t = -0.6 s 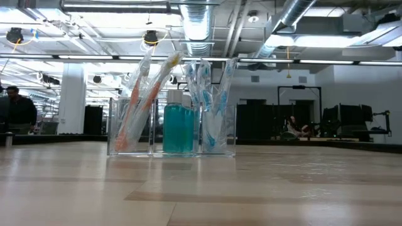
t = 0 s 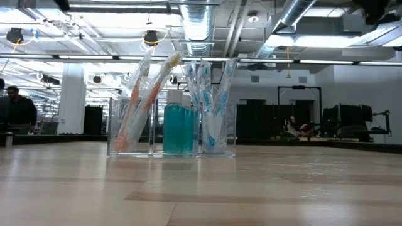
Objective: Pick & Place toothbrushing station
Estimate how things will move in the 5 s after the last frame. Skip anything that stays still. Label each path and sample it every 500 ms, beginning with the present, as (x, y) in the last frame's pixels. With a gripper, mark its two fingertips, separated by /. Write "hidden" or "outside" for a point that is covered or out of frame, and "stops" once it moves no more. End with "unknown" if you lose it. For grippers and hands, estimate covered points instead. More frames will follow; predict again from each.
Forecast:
robot's left gripper: outside (102, 2)/outside (107, 33)/(100, 23) (115, 63)/(113, 56) (115, 66)/(114, 58) (111, 40)/(106, 31) (100, 24)/(89, 11) (94, 18)/(81, 4) (95, 20)/(82, 7) (99, 32)/(87, 20) (102, 45)/(91, 32)
robot's right gripper: outside (333, 6)/(320, 27) (344, 17)/(322, 40) (340, 35)/(321, 54) (342, 36)/(321, 56) stops

